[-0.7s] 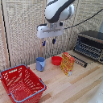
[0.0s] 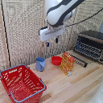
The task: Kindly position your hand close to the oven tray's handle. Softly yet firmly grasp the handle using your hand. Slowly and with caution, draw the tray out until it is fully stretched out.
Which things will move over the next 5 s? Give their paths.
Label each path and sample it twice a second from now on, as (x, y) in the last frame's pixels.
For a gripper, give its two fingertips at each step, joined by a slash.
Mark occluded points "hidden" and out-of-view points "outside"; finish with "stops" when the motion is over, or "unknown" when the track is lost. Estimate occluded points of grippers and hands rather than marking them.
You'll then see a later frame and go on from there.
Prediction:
gripper: (57, 42)/(49, 45) (61, 42)/(54, 47) (63, 42)/(57, 48) (65, 40)/(59, 46) (74, 38)/(67, 44) (81, 37)/(75, 44) (81, 40)/(76, 46) (86, 42)/(81, 48) (93, 44)/(87, 49) (94, 46)/(89, 50) (93, 48)/(92, 49)

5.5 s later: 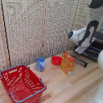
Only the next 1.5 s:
dark metal oven tray: (97, 46) (95, 46) (93, 47) (90, 48)
gripper: (93, 48)/(93, 48) (91, 48)/(91, 49) (87, 50)/(87, 50) (83, 52)/(83, 52)

